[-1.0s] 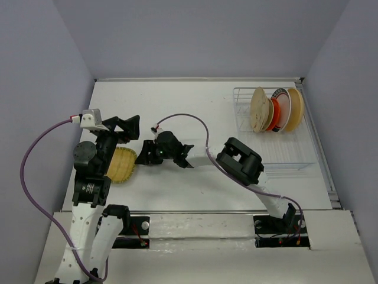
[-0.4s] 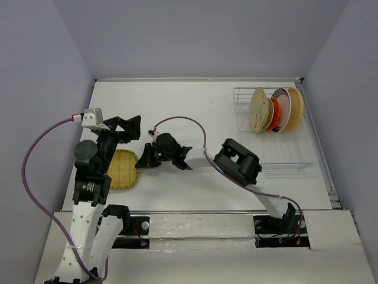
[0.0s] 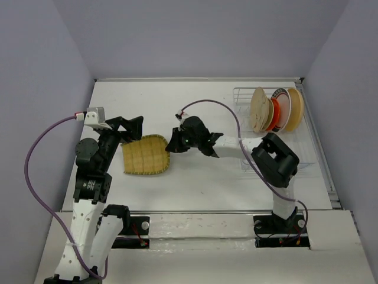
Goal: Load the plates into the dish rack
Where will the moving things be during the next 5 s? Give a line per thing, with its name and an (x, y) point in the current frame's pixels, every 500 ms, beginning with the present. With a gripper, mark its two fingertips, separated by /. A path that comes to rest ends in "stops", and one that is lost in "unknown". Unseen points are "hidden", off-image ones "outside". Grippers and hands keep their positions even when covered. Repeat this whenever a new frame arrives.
yellow woven bamboo plate: (146, 155) (173, 143) (174, 144) (171, 143) (193, 119) (234, 88) (253, 99) (258, 106) (251, 111) stops
robot's left gripper: (122, 116)/(142, 116) (126, 117)/(145, 117) (127, 117)/(146, 117) (127, 116)/(146, 117) (132, 117)/(150, 118) (141, 119)/(158, 123) (144, 120)/(162, 126) stops
robot's right gripper: (166, 149)/(167, 149) (194, 142)/(197, 141) (192, 151)/(202, 152) (185, 151)/(189, 153) (204, 130)/(204, 130) (262, 87)/(262, 87) (269, 96)/(269, 96) (272, 101)/(273, 101) (266, 105)/(266, 105) (259, 102)/(266, 100) (251, 97)/(269, 95)

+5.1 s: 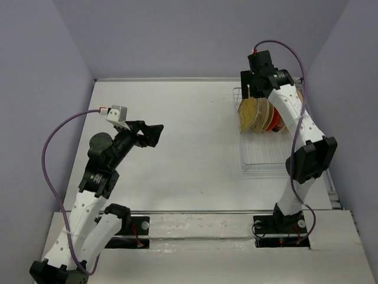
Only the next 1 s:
robot's left gripper: (145, 121)/(162, 125) (140, 120)/(158, 123) (136, 118)/(153, 126)
robot's right gripper: (250, 95)/(269, 93) (264, 95)/(277, 95) (272, 128)/(290, 122)

